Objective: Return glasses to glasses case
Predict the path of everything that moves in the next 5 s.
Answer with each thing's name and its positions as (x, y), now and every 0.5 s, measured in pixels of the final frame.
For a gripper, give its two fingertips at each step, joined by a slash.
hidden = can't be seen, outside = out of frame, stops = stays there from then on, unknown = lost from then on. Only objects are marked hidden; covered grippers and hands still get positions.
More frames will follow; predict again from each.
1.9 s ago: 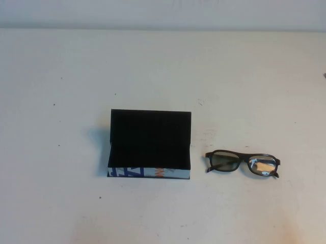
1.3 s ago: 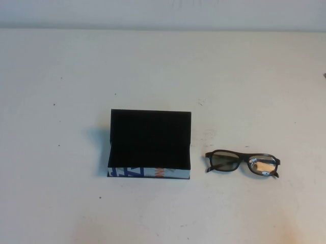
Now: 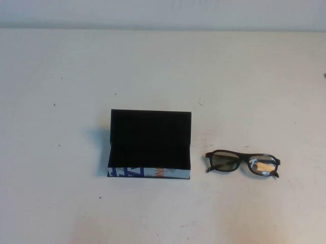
black-framed glasses: (243, 163) (243, 163) (243, 163) (243, 163) (243, 163) (243, 163) (244, 161) (247, 157) (250, 154) (203, 139) (168, 142)
robot's right gripper: outside outside (269, 161)/(270, 160) (253, 167)/(253, 152) (244, 167)/(244, 150) (248, 169)/(248, 152) (245, 171)/(245, 155) (245, 169)/(245, 160) (246, 160)/(246, 157) (216, 144)/(216, 140) (157, 143)/(157, 139)

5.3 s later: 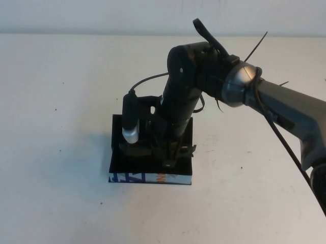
black-framed glasses: (157, 151) (153, 156) (152, 159) (151, 160) stops
robot's left gripper: outside outside outside outside outside outside outside outside outside (78, 159)/(78, 159) (148, 184)/(148, 184)
robot's right gripper: (156, 153)/(156, 150) (152, 160)/(152, 157) (150, 161)/(150, 158) (149, 163)/(149, 160) (150, 163)/(150, 159) (149, 161)/(148, 148) (151, 117)/(152, 116) (153, 107)/(153, 107) (163, 103)/(163, 103) (177, 98)/(177, 98) (174, 84)/(174, 84)

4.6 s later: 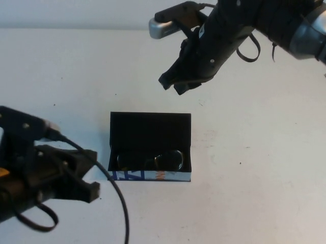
robot's left gripper: (105, 158)/(105, 158) (152, 189)/(152, 189) (116, 168)/(116, 168) (144, 203)/(144, 203) (156, 200)/(156, 200) (159, 194)/(159, 194) (157, 186)/(157, 187) (157, 189)/(157, 189) (157, 189)/(157, 189) (156, 189)/(156, 189) (154, 188)/(154, 188)
robot's right gripper: (180, 91)/(180, 91) (173, 84)/(173, 84) (172, 85)/(172, 85) (171, 85)/(171, 85) (167, 86)/(167, 86) (172, 88)/(172, 88) (169, 86)/(169, 86) (168, 91)/(168, 91) (162, 108)/(162, 108) (161, 110)/(161, 110) (152, 112)/(152, 112)

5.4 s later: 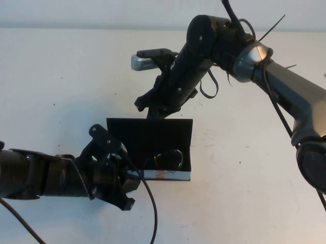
black glasses case: (149, 149) (149, 159) (148, 162) stops
robot's left gripper: (154, 188)/(154, 188) (153, 188)/(153, 188) (153, 188)/(153, 188) (154, 181)/(154, 181) (127, 120)/(127, 120) outside outside outside outside stops
robot's right gripper: (152, 122)/(152, 122) (149, 133)/(149, 133) (155, 159)/(155, 159) (152, 165)/(152, 165) (168, 117)/(168, 117) (239, 149)/(239, 149) (280, 176)/(280, 176) (278, 196)/(278, 196) outside outside outside

